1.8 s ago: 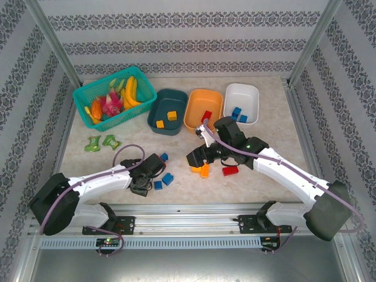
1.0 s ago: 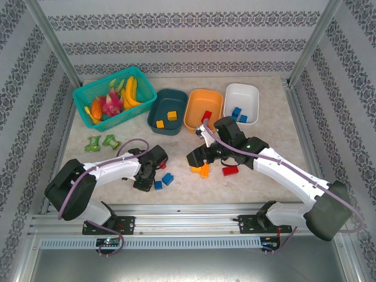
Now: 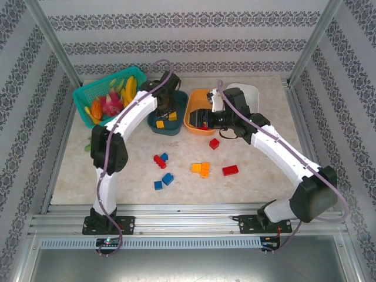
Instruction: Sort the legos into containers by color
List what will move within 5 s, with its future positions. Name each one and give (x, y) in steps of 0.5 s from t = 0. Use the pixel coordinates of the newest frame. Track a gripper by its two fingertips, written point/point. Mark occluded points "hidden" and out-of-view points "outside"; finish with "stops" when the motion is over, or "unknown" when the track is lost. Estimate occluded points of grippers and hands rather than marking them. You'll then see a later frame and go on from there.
long red lego brick: (230, 170) (230, 170) (230, 170) (230, 170) (230, 170) (230, 170) (226, 163) (214, 144) (202, 125) (194, 114) (194, 115)
robot's left gripper: (164, 114)/(170, 111) (168, 122)/(173, 120) (166, 126)/(177, 122) (156, 107)/(174, 99) (157, 142)/(176, 139) (169, 149)/(187, 150) (171, 149)/(188, 150) (171, 136)/(189, 135) (157, 118)/(174, 109) (164, 108)/(180, 100) (167, 100)/(184, 93)
robot's right gripper: (189, 119)/(200, 120) (192, 119)/(202, 121) (194, 121)/(205, 123) (206, 126)/(219, 128) (227, 149)/(241, 155) (229, 162)/(238, 175) (228, 167)/(233, 175) (223, 140)/(227, 145) (194, 112)/(200, 114) (195, 115)/(200, 117) (192, 111)/(202, 115)

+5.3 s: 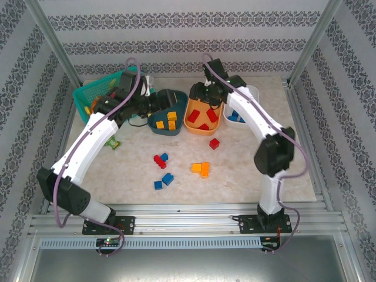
small yellow lego brick: (196, 168) (196, 168) (196, 168) (196, 168) (196, 168) (197, 167) (190, 139) hidden (162, 112) (161, 116) (161, 116)
robot's left gripper: (157, 108)/(174, 101) (142, 145)/(158, 138) (166, 166)/(184, 163) (184, 174)/(198, 161) (194, 175)/(201, 161) (196, 170)/(199, 163) (188, 144)/(191, 138) (159, 102)/(165, 99) (158, 111)/(164, 111) (156, 114)/(166, 114) (150, 99)/(164, 97)
robot's right gripper: (193, 96)/(204, 100) (196, 127)/(208, 127) (208, 157)/(220, 156) (223, 161)/(236, 162) (225, 163)/(238, 162) (226, 162)/(239, 162) (221, 156)/(235, 155) (198, 130)/(211, 129) (193, 114)/(205, 117) (193, 116)/(205, 118) (188, 136)/(201, 134)

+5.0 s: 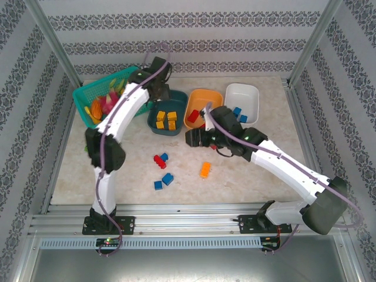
larger blue lego brick: (167, 179) hidden hidden hidden hidden hidden hidden (240, 100) hidden hidden (236, 105)
robot's left gripper: (149, 99)/(164, 96) (124, 144)/(142, 139) (117, 164)/(135, 157) (119, 165)/(136, 157) (122, 164)/(138, 156) (150, 143)/(166, 137) (188, 121)/(204, 116) (193, 109)/(210, 105) (187, 113)/(204, 109) (161, 138)/(178, 132) (155, 167)/(169, 161)
robot's right gripper: (187, 137)/(200, 135) (167, 183)/(182, 172) (164, 185)/(176, 175) (167, 183)/(177, 176) (168, 180)/(175, 175) (197, 137)/(205, 135) (237, 106)/(244, 109) (236, 102)/(243, 105) (232, 98)/(244, 102) (213, 94)/(228, 95) (195, 166)/(209, 163)

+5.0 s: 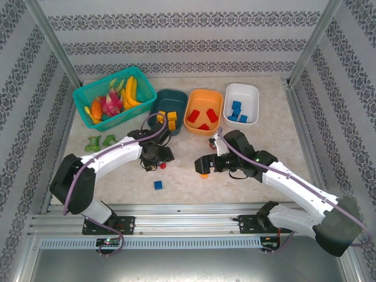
long red lego brick: (160, 162) (160, 162) hidden hidden hidden hidden (204, 119) stops
robot's left gripper: (155, 167)/(169, 161) (159, 168)/(168, 164) (158, 166)/(162, 164) (164, 142)/(169, 141) (196, 121)/(201, 121) (203, 121)/(207, 121) (201, 119)/(210, 118) (196, 109)/(208, 107) (139, 142)/(156, 135) (114, 171)/(131, 162) (114, 172)/(130, 163)
robot's right gripper: (195, 166)/(209, 163) (195, 166)/(209, 163) (194, 165)/(208, 163) (212, 131)/(228, 132) (220, 118)/(236, 124) (220, 116)/(235, 123) (220, 118)/(235, 125) (216, 126)/(232, 131) (174, 158)/(192, 152) (161, 163)/(176, 156) (163, 159)/(171, 156)

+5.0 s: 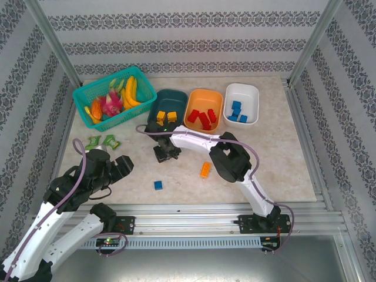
long yellow lego brick: (205, 170) (205, 170) (205, 170) (205, 170) (205, 170) (205, 170) (205, 170) (205, 169) (204, 168) (195, 146) (180, 108)
robot's left gripper: (114, 172)/(130, 163) (126, 159)/(142, 152) (166, 126)/(181, 121) (190, 109)/(205, 105) (195, 106)/(209, 103) (193, 122)/(209, 120) (195, 154)/(211, 157) (196, 166)/(211, 171) (201, 168)/(207, 171) (191, 139)/(197, 140) (174, 101)/(180, 99)
robot's right gripper: (163, 159)/(171, 156) (171, 141)/(178, 139) (229, 102)/(235, 104) (238, 91)/(243, 94) (237, 95)/(245, 101) (236, 85)/(246, 91) (231, 129)/(246, 136) (236, 161)/(252, 169) (236, 164)/(251, 172) (222, 152)/(235, 159) (193, 112)/(205, 119)

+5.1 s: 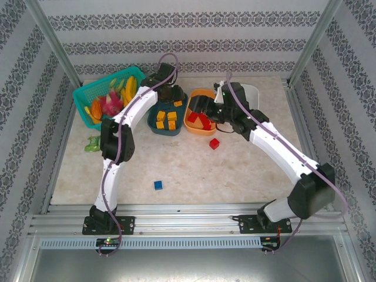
small blue lego brick: (158, 185) (158, 185) (158, 185) (158, 185) (158, 185) (158, 185) hidden hidden hidden hidden (245, 105)
robot's left gripper: (174, 99)/(180, 97) (175, 104)/(180, 102) (173, 103)/(184, 97) (146, 112)/(161, 104) (119, 166)/(137, 157) (117, 185)/(135, 178) (114, 189)/(132, 184) (117, 188)/(135, 183) (139, 149)/(155, 138) (183, 116)/(198, 107) (203, 103)/(218, 94)
robot's right gripper: (190, 104)/(203, 111) (185, 91)/(198, 98) (187, 97)/(202, 102) (171, 138)/(188, 136) (158, 179)/(174, 174) (152, 183)/(165, 180) (156, 186)/(164, 185) (159, 178)/(165, 178) (212, 116)/(218, 118) (240, 100)/(245, 102) (244, 106)/(249, 108)

